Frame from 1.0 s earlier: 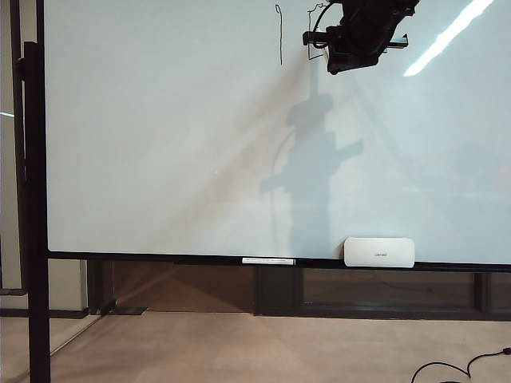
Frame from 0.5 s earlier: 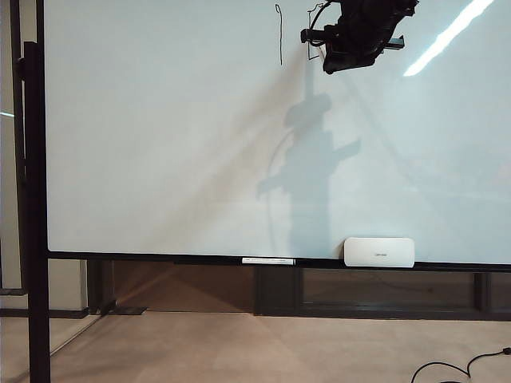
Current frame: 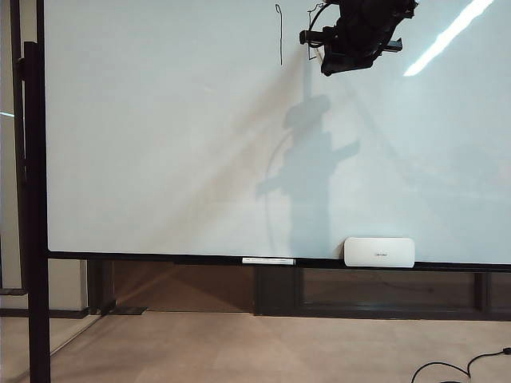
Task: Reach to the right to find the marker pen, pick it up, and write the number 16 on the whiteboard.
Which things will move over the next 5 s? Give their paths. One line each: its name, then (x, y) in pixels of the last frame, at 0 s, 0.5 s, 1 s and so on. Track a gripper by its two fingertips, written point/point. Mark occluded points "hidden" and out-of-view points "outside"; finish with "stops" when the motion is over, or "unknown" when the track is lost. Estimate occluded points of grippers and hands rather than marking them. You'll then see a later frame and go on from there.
robot's right gripper: (324, 68)/(330, 69) (323, 69)/(329, 70) (325, 69)/(331, 70) (339, 74)/(345, 74) (345, 77)/(351, 77) (346, 76)/(352, 75) outside outside stops

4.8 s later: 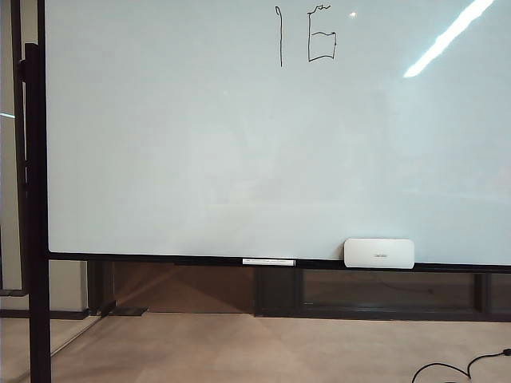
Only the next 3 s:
white marker pen: hidden hidden hidden (495, 72) (492, 122) (492, 137) (493, 137)

